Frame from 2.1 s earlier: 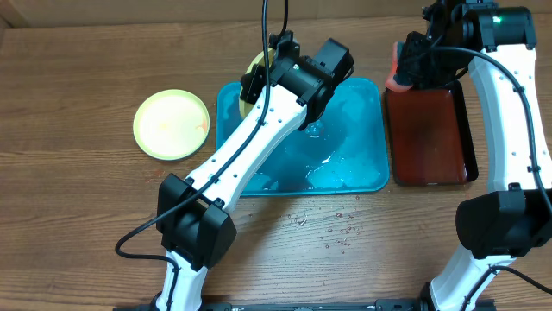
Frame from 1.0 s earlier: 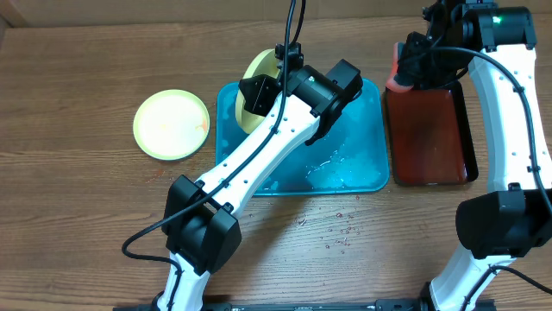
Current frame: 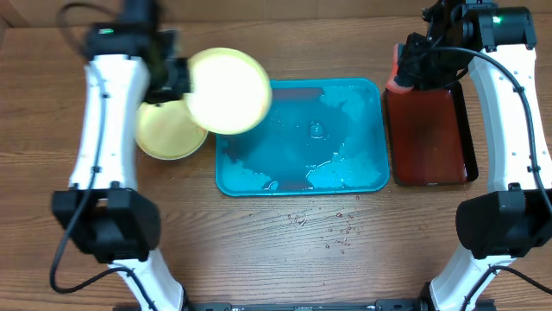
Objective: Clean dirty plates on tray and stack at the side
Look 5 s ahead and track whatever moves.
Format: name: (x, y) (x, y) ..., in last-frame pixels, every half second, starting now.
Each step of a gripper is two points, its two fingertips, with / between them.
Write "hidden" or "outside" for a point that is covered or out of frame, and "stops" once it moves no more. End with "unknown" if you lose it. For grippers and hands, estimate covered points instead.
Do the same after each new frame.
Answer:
yellow plate: (228, 91) (206, 103) (184, 116) (171, 124) stops
red and dark green sponge: (399, 69) (403, 72) (407, 75) (415, 90) (429, 122) (427, 142) stops
robot's left gripper: (179, 96)/(179, 96) (138, 129)/(139, 129) (126, 146)/(148, 128) (155, 96)/(192, 84) (204, 88)/(245, 85) stops
robot's right gripper: (399, 76)/(399, 76) (399, 76)/(399, 76) (399, 76)/(399, 76) (438, 88)/(438, 88) (437, 129)/(438, 129) (425, 143)/(439, 147) (443, 77)/(497, 90) (457, 100)/(519, 113) (458, 68)/(520, 75) (424, 128)/(479, 122) (398, 170)/(446, 159)

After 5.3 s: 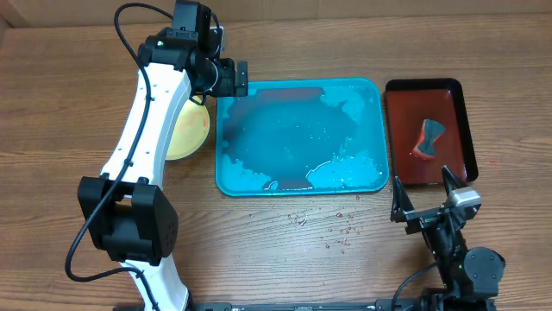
robot's left gripper: (204, 88)/(244, 85) (204, 88)/(244, 85) (203, 88)/(244, 85) (194, 77)/(237, 79) (168, 99)/(217, 106) (147, 166)/(196, 166) (147, 182)/(195, 181) stops

